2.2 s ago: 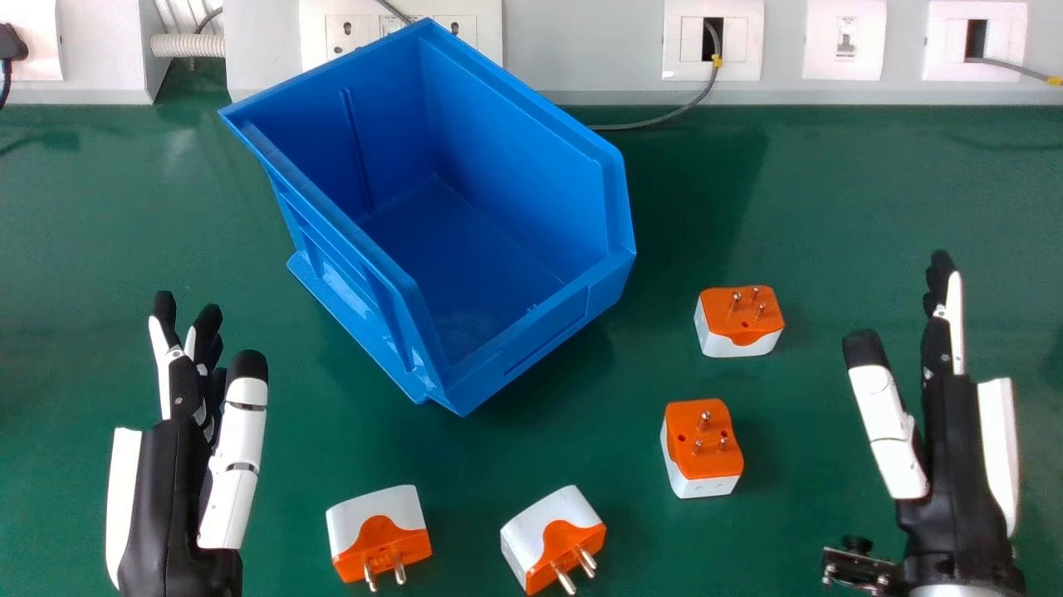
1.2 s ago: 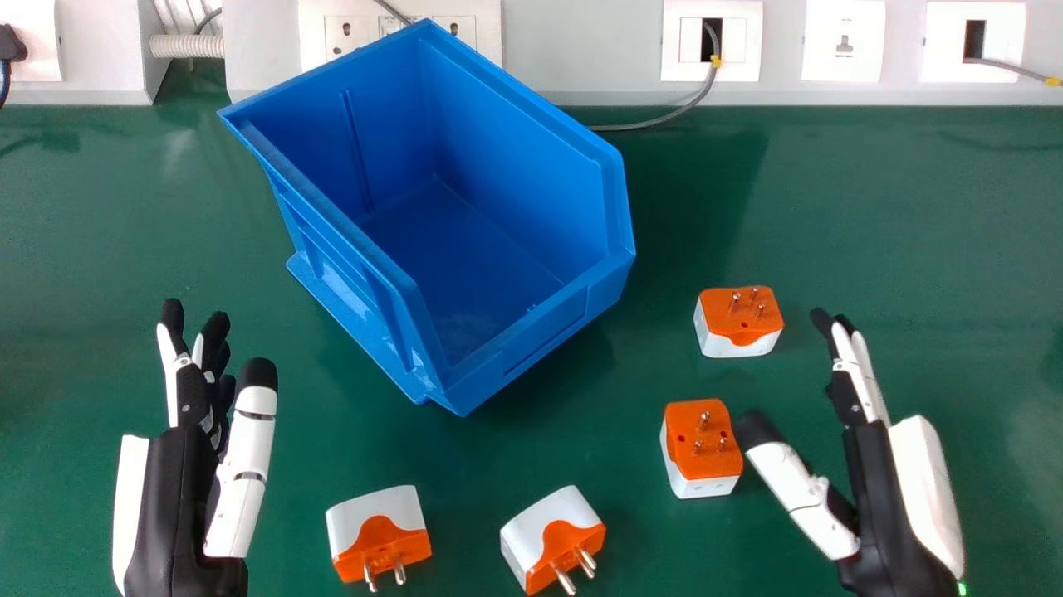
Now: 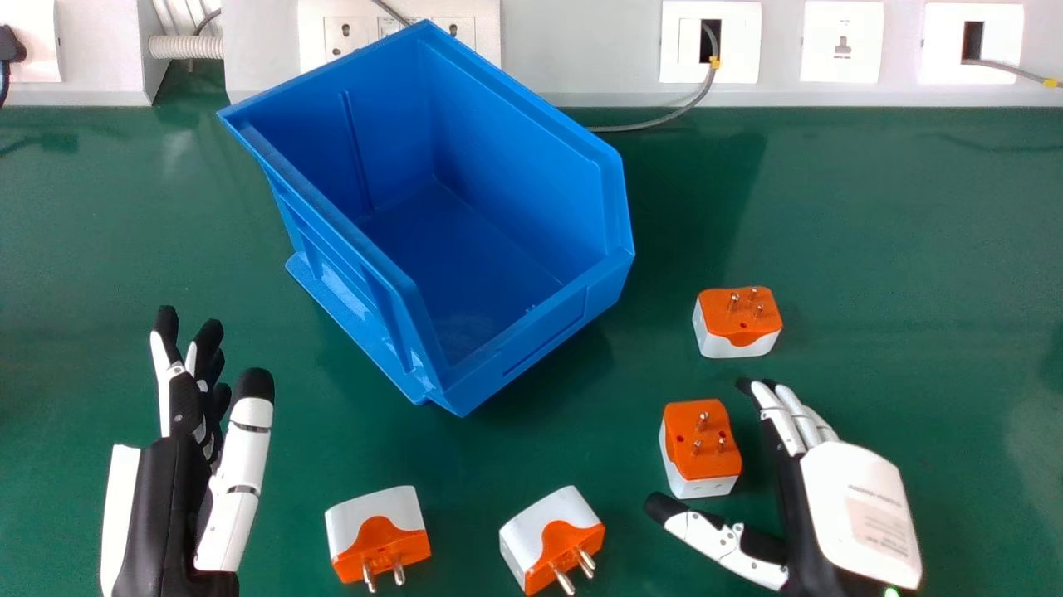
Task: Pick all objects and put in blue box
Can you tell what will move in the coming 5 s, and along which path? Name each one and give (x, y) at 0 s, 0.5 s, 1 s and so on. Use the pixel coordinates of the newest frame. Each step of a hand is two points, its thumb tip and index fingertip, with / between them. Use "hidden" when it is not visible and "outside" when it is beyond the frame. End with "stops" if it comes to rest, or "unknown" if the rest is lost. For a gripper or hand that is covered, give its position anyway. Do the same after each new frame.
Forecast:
orange and white plug adapter: (701, 448) (701, 448) (704, 449) (709, 450) (697, 422) (675, 373) (652, 325) (598, 288) (522, 260) (447, 231) (410, 243)
right robot hand: (654, 504)/(742, 383) (652, 489)/(733, 374) (655, 486)/(718, 377) (660, 492)/(700, 390) (649, 470)/(678, 364) (626, 430)/(653, 312) (604, 389)/(628, 261) (559, 355)/(572, 230) (500, 326)/(495, 212) (440, 296)/(419, 194) (428, 282)/(395, 127)

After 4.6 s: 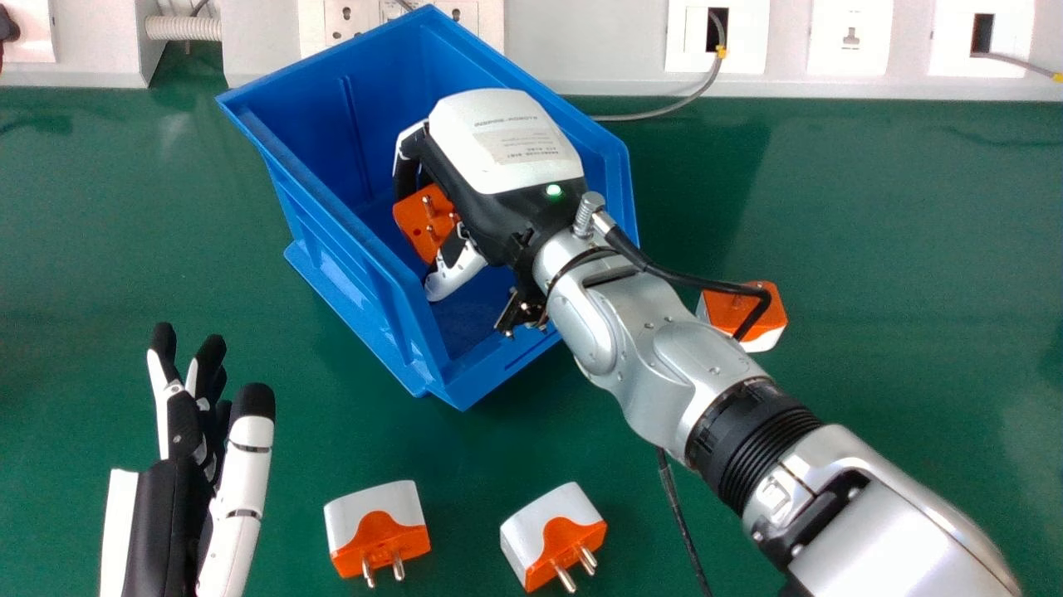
orange and white plug adapter: (432, 226) (404, 248) (381, 266) stops
left robot hand: (256, 391)/(214, 342) (257, 380)/(215, 330) (258, 370)/(217, 319) (263, 363)/(220, 311) (262, 357)/(221, 305) (256, 360)/(223, 312) (251, 365)/(214, 317) (244, 366)/(207, 317) (237, 368)/(199, 317) (234, 363)/(192, 312) (233, 358)/(189, 307)
right robot hand: (428, 290)/(404, 191) (428, 280)/(393, 111) (457, 286)/(422, 61) (597, 357)/(602, 133) (711, 405)/(736, 201) (741, 380)/(737, 211) (728, 388)/(704, 242) (731, 386)/(705, 251) (734, 383)/(706, 260) (734, 381)/(717, 282) (729, 373)/(723, 290)

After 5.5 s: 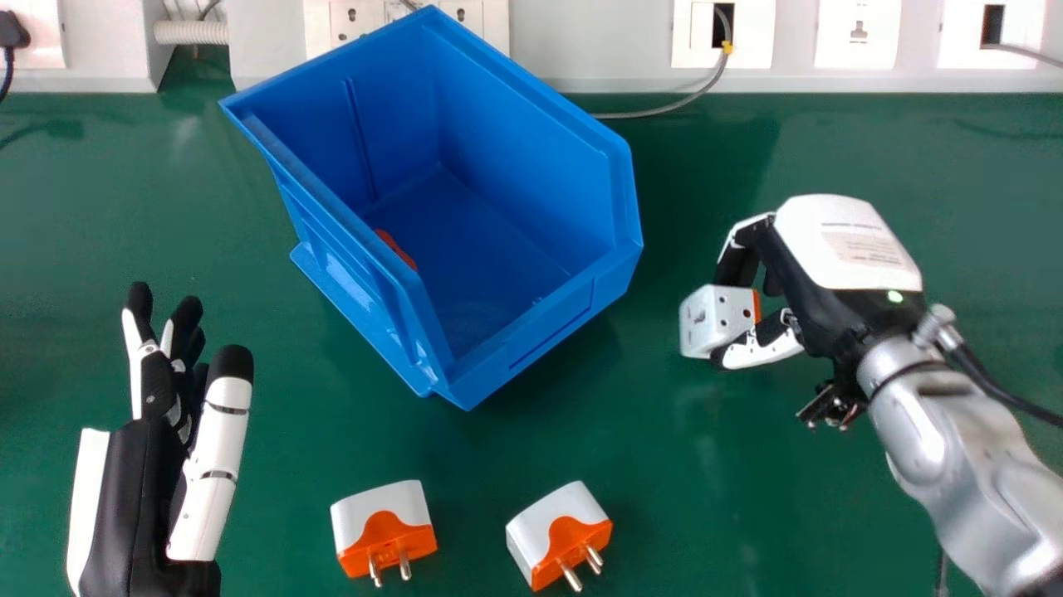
orange and white plug adapter: (719, 322) (693, 308) (656, 292) (513, 202) (462, 224) (437, 301) (432, 320) stops
right robot hand: (718, 357)/(721, 279) (686, 360)/(694, 260) (653, 343)/(658, 242) (514, 255)/(512, 147) (457, 241)/(442, 150) (458, 255)/(435, 172) (490, 328)/(469, 218) (528, 415)/(511, 270) (566, 502)/(553, 323) (579, 558)/(528, 399) (578, 595)/(487, 463)

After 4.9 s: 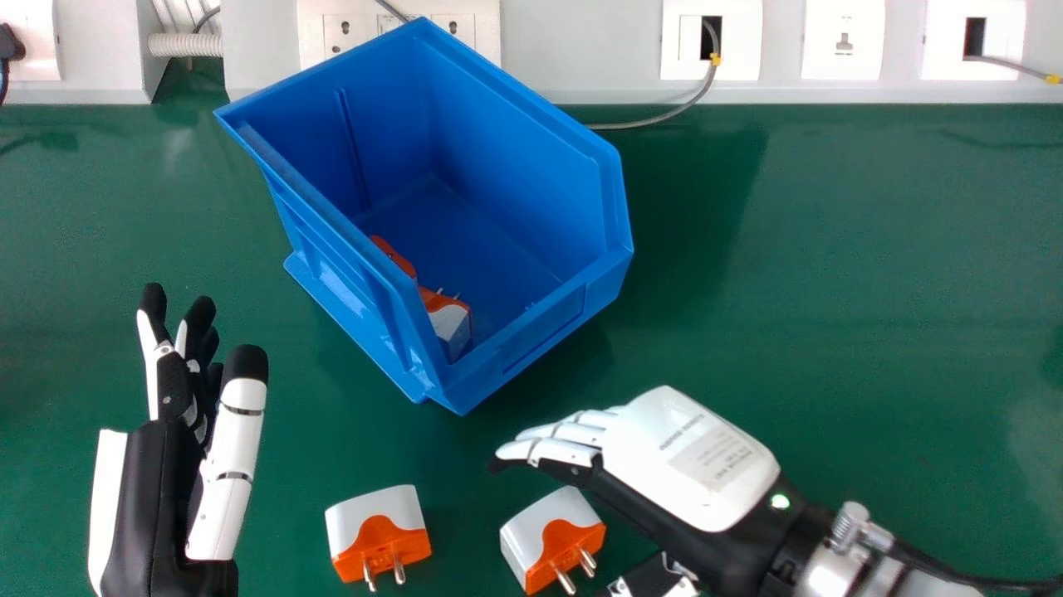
orange and white plug adapter: (553, 539) (553, 539) (541, 539) (537, 531) (540, 526) (556, 462) (575, 381) (551, 291) (461, 185) (442, 201) (439, 237)
left robot hand: (247, 353)/(204, 303) (239, 351)/(193, 302) (230, 347)/(187, 298) (226, 347)/(182, 298) (222, 345)/(181, 298) (223, 342)/(182, 295) (226, 339)/(182, 291) (226, 342)/(183, 294) (223, 356)/(183, 307) (217, 365)/(179, 318) (217, 365)/(179, 316)
right robot hand: (585, 595)/(495, 464) (579, 595)/(487, 476) (576, 593)/(488, 479) (572, 587)/(486, 463) (575, 583)/(508, 477) (584, 524)/(534, 415) (594, 451)/(561, 332) (565, 364)/(540, 240) (478, 256)/(448, 134) (461, 263)/(428, 153) (435, 262)/(410, 141)

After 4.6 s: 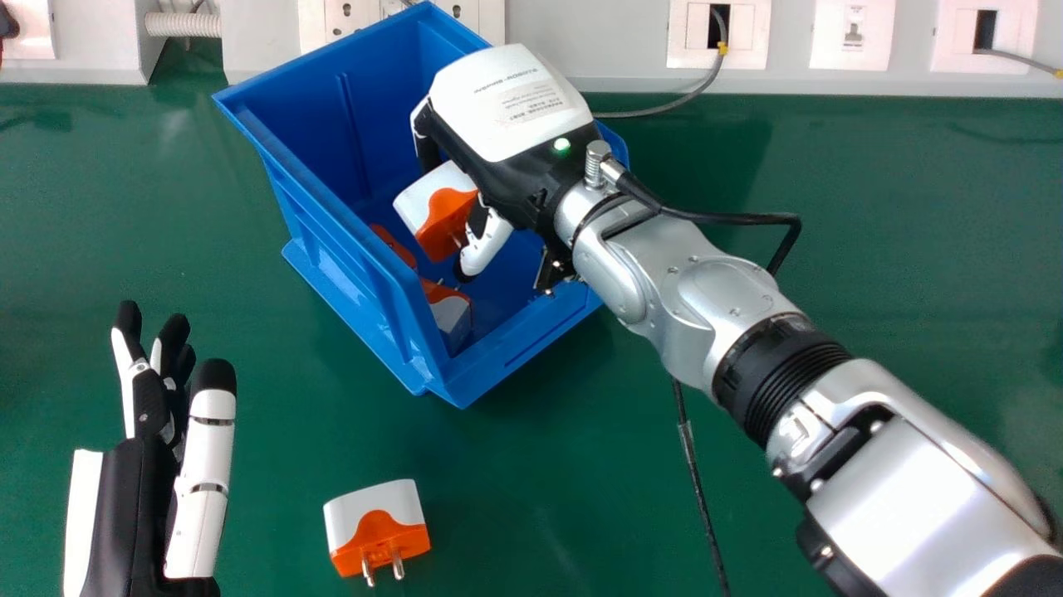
orange and white plug adapter: (442, 211) (438, 244) (458, 266) (459, 277) stops
left robot hand: (216, 366)/(178, 320) (218, 365)/(179, 315) (211, 354)/(175, 305) (201, 354)/(164, 306) (173, 364)/(133, 317) (162, 363)/(123, 318) (164, 363)/(120, 320) (158, 378)/(103, 335) (143, 380)/(90, 328) (135, 378)/(90, 327) (128, 377)/(89, 328)
right robot hand: (462, 270)/(427, 163) (428, 260)/(405, 136) (430, 255)/(401, 56) (519, 311)/(512, 84) (569, 532)/(535, 288) (513, 593)/(418, 418) (407, 595)/(257, 511) (382, 595)/(179, 559) (423, 595)/(234, 537) (430, 595)/(256, 528) (434, 595)/(278, 523)

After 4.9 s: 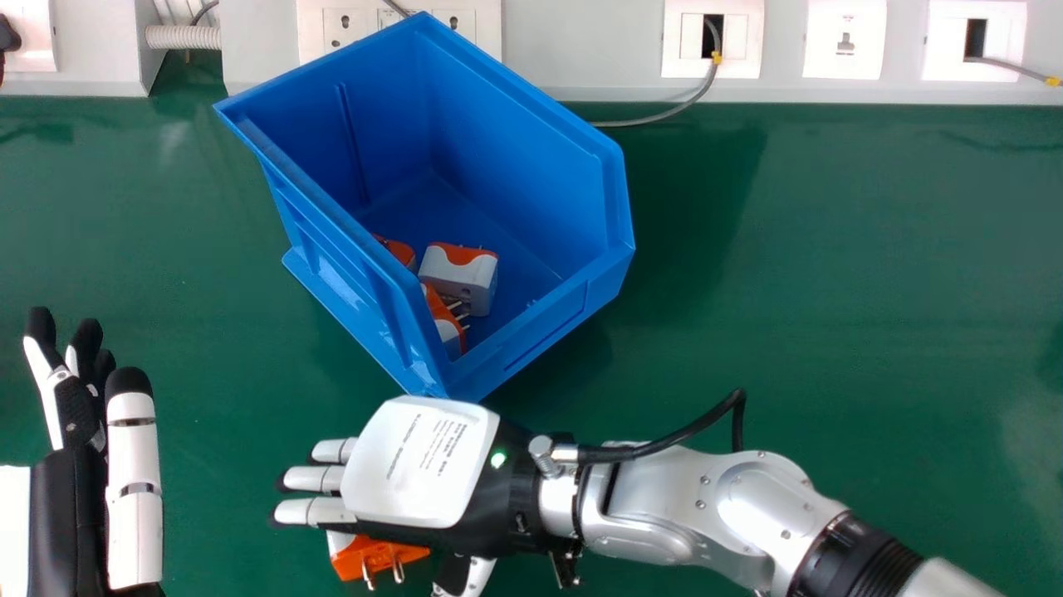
orange and white plug adapter: (379, 532) (397, 532) (414, 532) (430, 532) (438, 528) (445, 524) (452, 515) (457, 509) (457, 509) (453, 506) (477, 506)
left robot hand: (128, 376)/(90, 327) (127, 381)/(87, 331) (127, 386)/(84, 336) (127, 389)/(82, 339) (132, 387)/(84, 336) (136, 385)/(86, 333) (149, 373)/(98, 322) (154, 365)/(105, 315) (147, 362)/(105, 314) (146, 360)/(105, 309) (153, 355)/(110, 307)
right robot hand: (435, 595)/(274, 521) (428, 595)/(292, 534) (421, 595)/(311, 548) (416, 595)/(327, 558) (420, 595)/(331, 552) (423, 595)/(335, 546) (429, 595)/(332, 516) (441, 595)/(343, 496) (465, 595)/(376, 492) (443, 590)/(383, 479) (467, 583)/(413, 495)

